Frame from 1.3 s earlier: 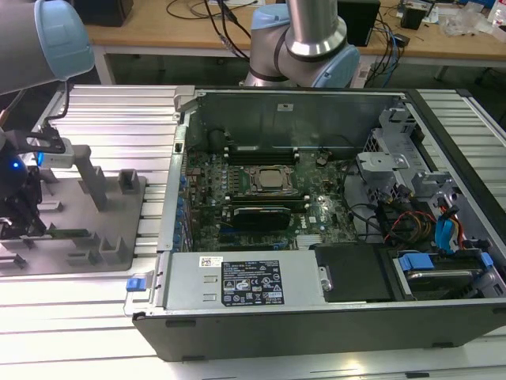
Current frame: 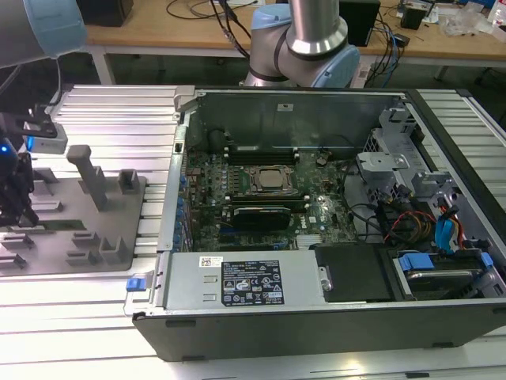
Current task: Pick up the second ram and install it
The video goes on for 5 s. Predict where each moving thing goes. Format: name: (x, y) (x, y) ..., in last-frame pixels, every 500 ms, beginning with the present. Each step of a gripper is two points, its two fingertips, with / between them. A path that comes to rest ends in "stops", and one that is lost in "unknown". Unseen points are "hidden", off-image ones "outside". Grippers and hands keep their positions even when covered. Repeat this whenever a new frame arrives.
green RAM stick: (37, 226) (30, 217) (24, 208) (17, 200) (9, 189) (0, 176) (0, 167) (0, 156) (0, 144) (0, 134) (0, 128)
gripper: (31, 235)/(31, 235) (25, 228)/(25, 228) (18, 218)/(18, 218) (10, 208)/(10, 208) (3, 199)/(3, 199) outside outside outside outside outside outside

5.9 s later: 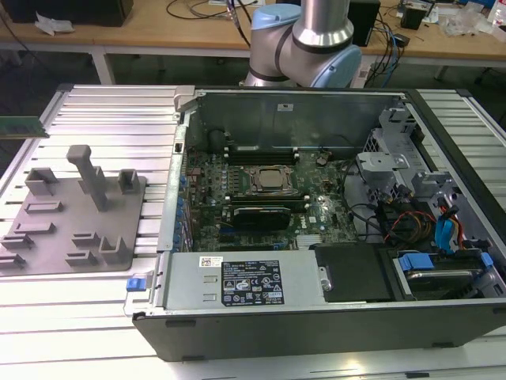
green RAM stick: (0, 127) (4, 127) (9, 127) (25, 127) (40, 127) (57, 127) (77, 127) (97, 127) (117, 127) (136, 127) (156, 127)
gripper: outside outside (4, 137)/(4, 137) (16, 137)/(16, 137) (34, 136)/(34, 136) (51, 136)/(51, 136) (71, 136)/(71, 136) (89, 136)/(89, 136) (109, 136)/(109, 136) (127, 136)/(127, 136) (147, 136)/(147, 136)

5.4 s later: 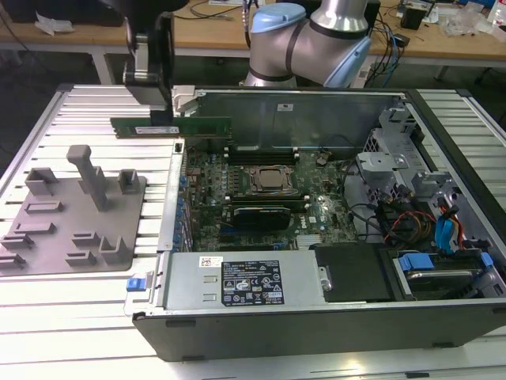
green RAM stick: (172, 127) (192, 128) (213, 128) (233, 128) (251, 128) (267, 128) (273, 129) (274, 127) (274, 129) (273, 131) (273, 133)
gripper: (163, 136)/(163, 136) (181, 136)/(181, 136) (198, 136)/(198, 136) (222, 136)/(222, 136) (240, 136)/(240, 136) (266, 136)/(266, 136) (267, 136)/(267, 136) (267, 134)/(267, 134) (267, 135)/(267, 135) stops

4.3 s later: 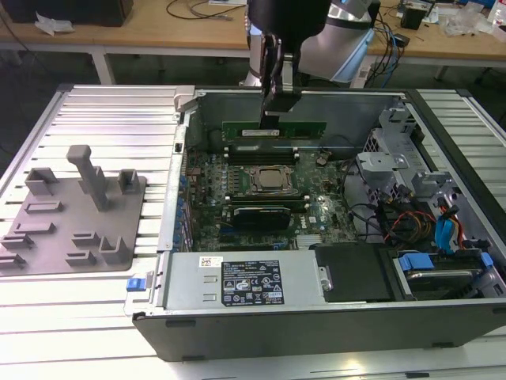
green RAM stick: (274, 131) (273, 133) (273, 135) (272, 137) (271, 140) (270, 145) (269, 149) (268, 153) (267, 157) stops
gripper: (266, 137)/(266, 137) (266, 139)/(266, 139) (266, 140)/(266, 140) (265, 142)/(265, 142) (264, 145)/(264, 145) (263, 150)/(263, 150) (262, 156)/(262, 156) (261, 159)/(261, 159) (259, 164)/(259, 164) stops

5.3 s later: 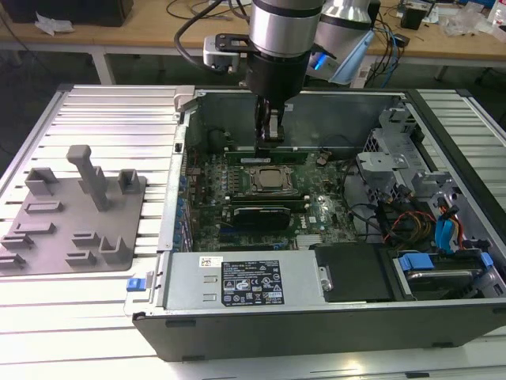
green RAM stick: (266, 158) (266, 160) (265, 162) (264, 166) (263, 172) (262, 178) (264, 182) (266, 186) (269, 189) stops
gripper: (259, 165)/(259, 165) (259, 165)/(259, 165) (258, 167)/(258, 167) (255, 171)/(255, 171) (250, 177)/(250, 177) (251, 182)/(251, 182) (257, 188)/(257, 188) (259, 191)/(259, 191) (263, 195)/(263, 195) stops

